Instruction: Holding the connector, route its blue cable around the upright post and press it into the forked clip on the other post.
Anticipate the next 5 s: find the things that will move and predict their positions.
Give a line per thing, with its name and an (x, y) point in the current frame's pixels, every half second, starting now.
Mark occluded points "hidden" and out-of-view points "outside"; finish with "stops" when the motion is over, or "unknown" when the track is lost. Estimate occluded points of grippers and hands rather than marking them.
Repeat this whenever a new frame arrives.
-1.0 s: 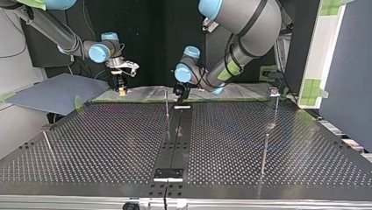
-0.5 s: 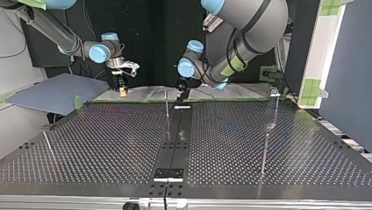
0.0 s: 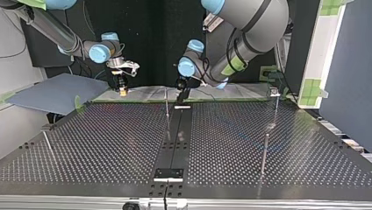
robot's left gripper: (178, 92) (177, 91) (172, 85) (172, 85) (172, 85) (173, 85) (179, 78) (187, 71) (192, 63) (199, 55) (205, 48)

